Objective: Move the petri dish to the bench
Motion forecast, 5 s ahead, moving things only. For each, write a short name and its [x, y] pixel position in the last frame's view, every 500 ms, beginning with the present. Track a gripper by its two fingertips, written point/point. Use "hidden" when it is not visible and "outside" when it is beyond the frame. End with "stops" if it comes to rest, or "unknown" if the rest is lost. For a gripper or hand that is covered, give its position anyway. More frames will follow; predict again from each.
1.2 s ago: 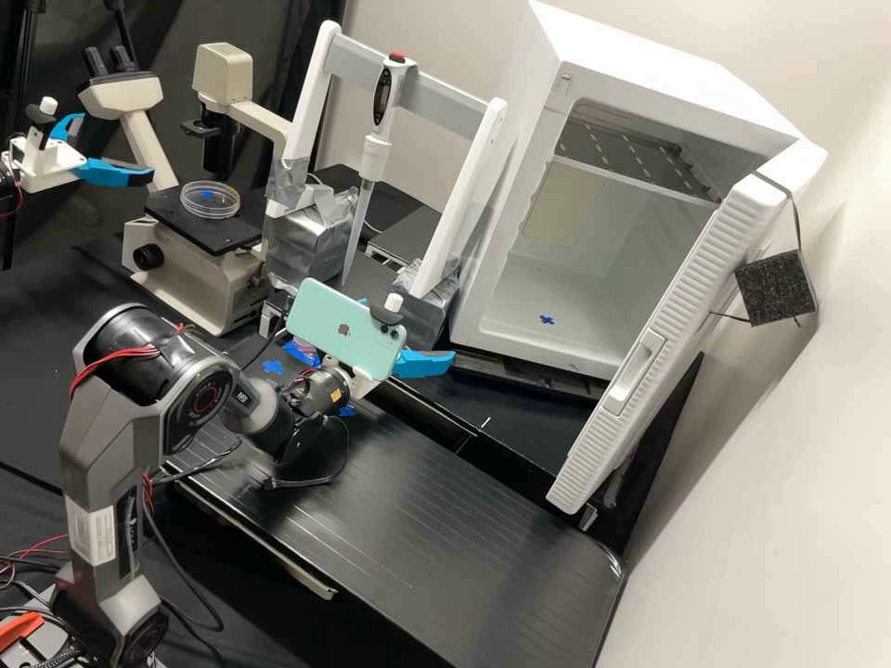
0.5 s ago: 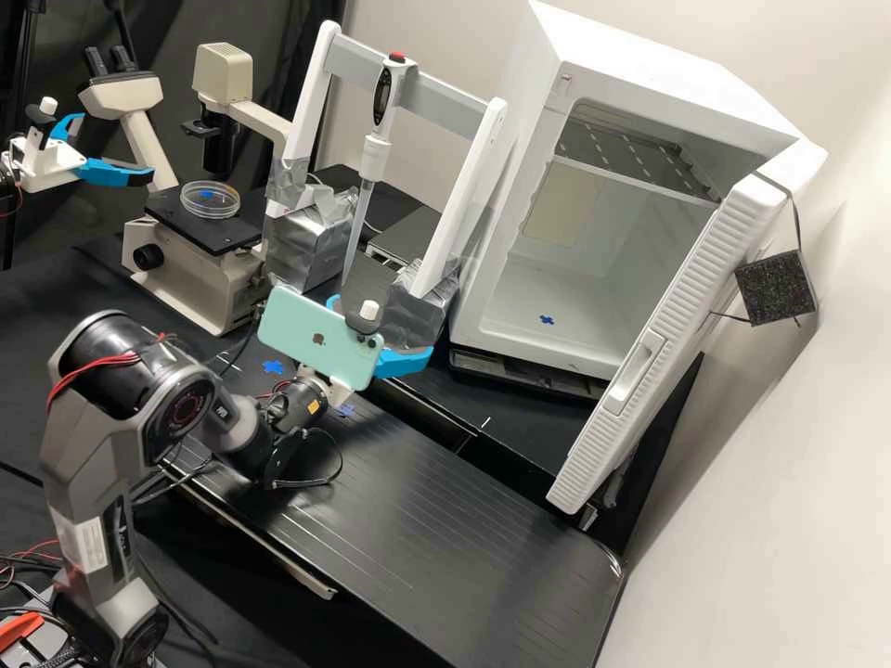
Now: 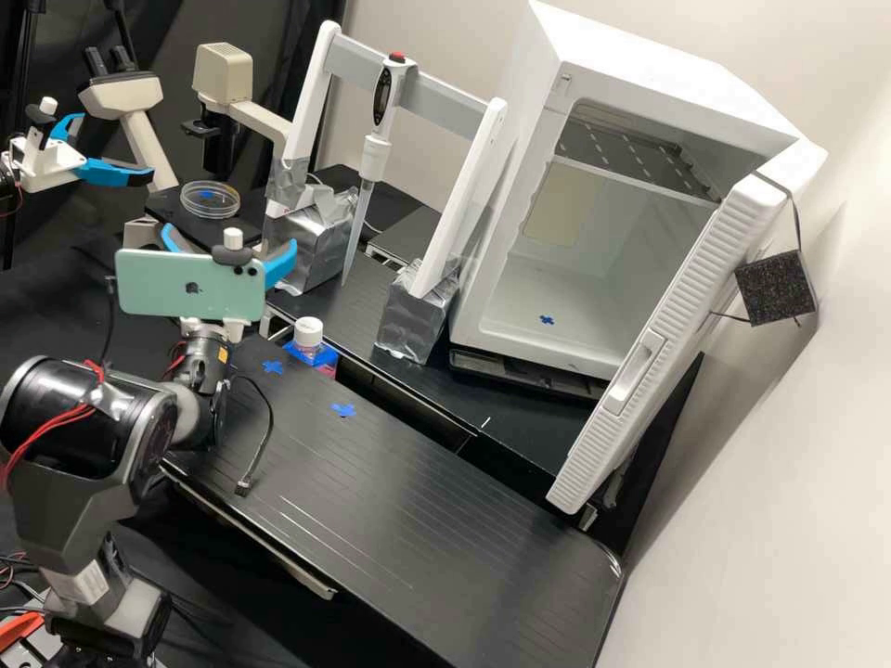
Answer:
robot's right gripper: [293, 246]/[175, 229] [227, 194]/[111, 195] [235, 178]/[129, 177] [259, 193]/[162, 188] [264, 196]/[169, 183] [255, 189]/[159, 187] [239, 188]/[176, 186] [244, 192]/[181, 185] [248, 190]/[185, 184] [250, 190]/[187, 184] [255, 201]/[192, 192]

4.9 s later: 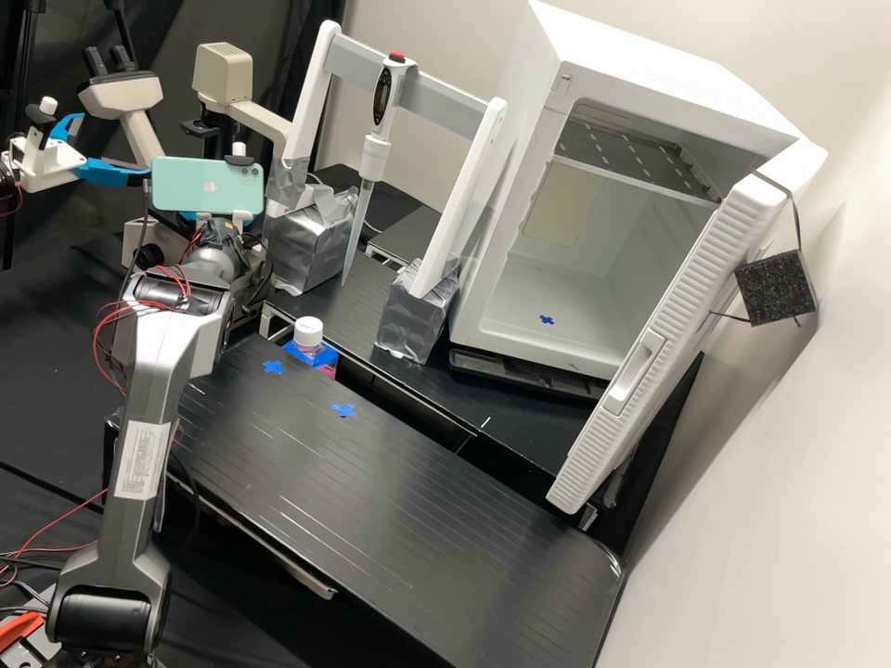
clear petri dish: hidden hidden hidden hidden hidden [236, 309] [303, 355] [342, 400] [349, 413] stops
robot's right gripper: [252, 201]/[189, 193] [261, 195]/[196, 185] [256, 214]/[190, 204] [225, 214]/[153, 205] [240, 262]/[163, 250] [282, 311]/[204, 293] [349, 361]/[276, 336] [387, 425]/[322, 390] [402, 440]/[305, 389] [405, 430]/[308, 377] [403, 370]/[302, 310]

